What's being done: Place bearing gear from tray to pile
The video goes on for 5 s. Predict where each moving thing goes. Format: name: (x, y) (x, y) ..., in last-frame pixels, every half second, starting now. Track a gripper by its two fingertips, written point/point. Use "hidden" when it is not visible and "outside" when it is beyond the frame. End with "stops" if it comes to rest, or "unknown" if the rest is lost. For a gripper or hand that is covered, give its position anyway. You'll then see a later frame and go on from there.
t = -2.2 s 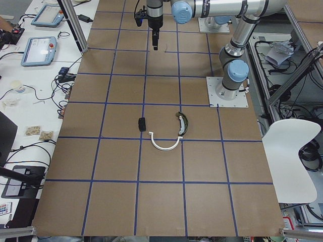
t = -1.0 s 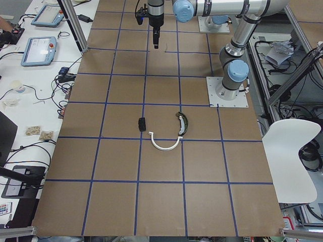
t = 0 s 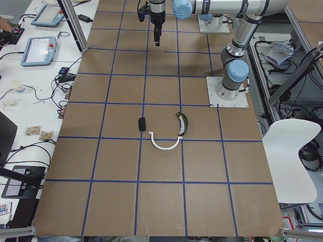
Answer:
robot's right gripper: outside outside outside outside outside outside outside outside outside (153, 6)/(153, 4) (150, 30)/(150, 28)

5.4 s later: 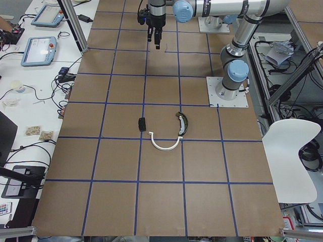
small black bearing gear: (149, 41) (149, 49) (148, 56) stops
robot's left gripper: (158, 50)/(160, 41) (158, 50)/(160, 41) (158, 51)/(159, 41) (152, 51)/(154, 41) (147, 55)/(150, 45) (147, 55)/(151, 46) (145, 59)/(148, 50) (146, 61)/(150, 53) (147, 61)/(150, 54) (148, 60)/(150, 56) (148, 58)/(149, 56)
robot's right gripper: (149, 41)/(149, 39) (146, 39)/(147, 33) (146, 16)/(145, 9) outside outside outside outside outside outside outside outside

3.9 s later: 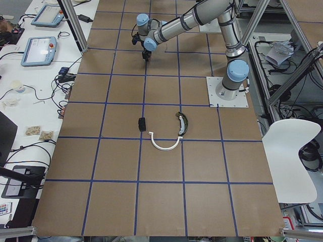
small black bearing gear: (148, 56) (148, 56) (147, 56) (147, 56) (140, 61) hidden hidden hidden hidden hidden hidden
robot's left gripper: (147, 61)/(150, 54) (148, 60)/(150, 56) (148, 58)/(149, 56) (147, 58)/(148, 56) (139, 63)/(140, 61) (139, 89)/(140, 86) (152, 119)/(153, 116) (159, 129)/(159, 125) (160, 130)/(160, 127) (160, 130)/(161, 126) (159, 132)/(161, 120)
robot's right gripper: outside outside outside outside outside outside outside outside outside (153, 5)/(153, 3) (146, 30)/(146, 29)

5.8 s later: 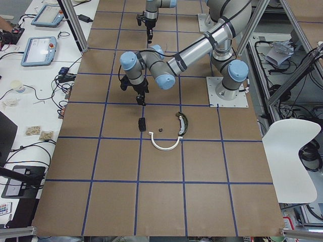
small black bearing gear: (150, 42) hidden hidden hidden hidden (148, 50) (148, 50) (148, 50) (148, 50) (148, 50) (146, 53)
robot's left gripper: (145, 106)/(148, 94) (141, 87)/(144, 76) (140, 82)/(143, 71) (138, 77)/(142, 66) (138, 63)/(141, 54) (142, 53)/(145, 45) (146, 53)/(149, 45) (148, 55)/(151, 47) (148, 55)/(151, 48) (149, 53)/(150, 51) (147, 52)/(148, 49)
robot's right gripper: (149, 43)/(149, 42) (150, 45)/(149, 43) (147, 42)/(146, 37) (144, 26)/(144, 19) (148, 3)/outside outside outside stops

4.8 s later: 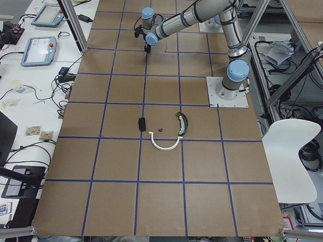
small black bearing gear: (148, 50) (143, 56) (138, 62) (142, 82) (145, 102) (149, 120) hidden hidden hidden hidden (159, 127)
robot's left gripper: (148, 53)/(149, 50) (145, 51)/(146, 49) (137, 63)/(138, 60) (133, 83)/(134, 81) (139, 103)/(140, 100) (150, 121)/(151, 117) (154, 124)/(155, 121) (156, 126)/(157, 122) (158, 126)/(159, 122) (160, 128)/(162, 121) (159, 130)/(161, 117)

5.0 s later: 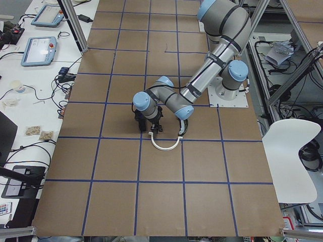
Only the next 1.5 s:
robot's left gripper: (158, 130)/(161, 116) (145, 110)/(147, 97) (139, 72)/(142, 60) (146, 54)/(148, 42)

